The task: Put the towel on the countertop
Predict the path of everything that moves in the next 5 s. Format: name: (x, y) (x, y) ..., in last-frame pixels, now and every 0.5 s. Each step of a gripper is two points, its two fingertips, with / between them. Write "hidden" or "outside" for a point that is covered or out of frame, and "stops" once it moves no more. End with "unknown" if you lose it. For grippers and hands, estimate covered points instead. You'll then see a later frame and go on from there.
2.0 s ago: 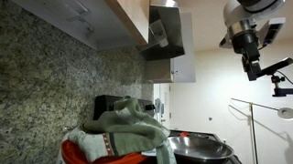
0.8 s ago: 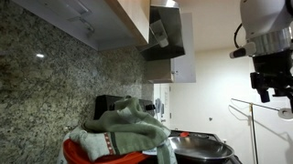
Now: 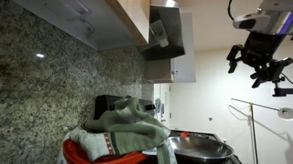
gripper: (231, 74)/(253, 87) (217, 62)/(235, 78) (217, 63)/(235, 78) (210, 71)/(232, 88) (208, 89)/(235, 106) (211, 112)/(245, 130) (224, 147)/outside outside outside (197, 101)/(232, 117) (235, 124)/outside

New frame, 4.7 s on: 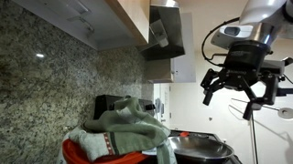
gripper: (205, 104)/(241, 118) (256, 131)/outside (257, 125)/outside (250, 126)/outside outside (235, 123)/outside (204, 132)/(262, 147) (179, 118)/(213, 133) (174, 123)/(198, 139) (175, 126)/(200, 143) (175, 144)/(197, 162)

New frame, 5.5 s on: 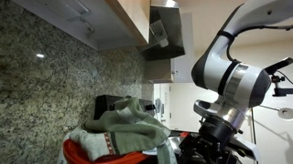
green patterned towel: (125, 132) (125, 132) (125, 132) (125, 132) (125, 132) (125, 132) (125, 129) (126, 125) (136, 120) (152, 129) (165, 145)
red plastic lid: (107, 150) (107, 150) (107, 150) (107, 150) (107, 150) (107, 150) (107, 150) (108, 150) (107, 149) (106, 147) (108, 144)
gripper: outside outside outside outside outside outside (156, 147)/(157, 148) (156, 120)/(157, 121) (156, 92)/(157, 92) (172, 111)/(173, 112) outside

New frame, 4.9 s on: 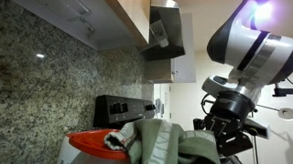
green patterned towel: (165, 144) (165, 148) (163, 147) (166, 144) (168, 141) (169, 141) (169, 141) (168, 140) (172, 132) (181, 125) (185, 124)
gripper: (200, 162)/outside outside outside (204, 158)/(206, 159) (205, 143)/(206, 144) (206, 143)/(208, 144) (207, 146)/(209, 147) (208, 148)/(210, 150) (206, 122)/(209, 123) (207, 100)/(210, 101) (208, 97)/(211, 98)

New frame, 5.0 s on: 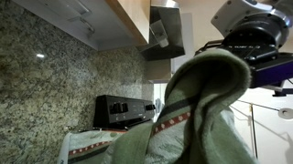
green patterned towel: (185, 124) (196, 101) (206, 92) (204, 92) (186, 89) (192, 93) (208, 107) (230, 133) (228, 155) hidden hidden
gripper: (208, 97)/(211, 98) (217, 50)/(221, 50) (222, 27)/(226, 27) (213, 37)/(216, 37) (198, 42)/(200, 42) (199, 40)/(200, 40) (212, 60)/(213, 60) (226, 109)/(228, 110) outside outside outside

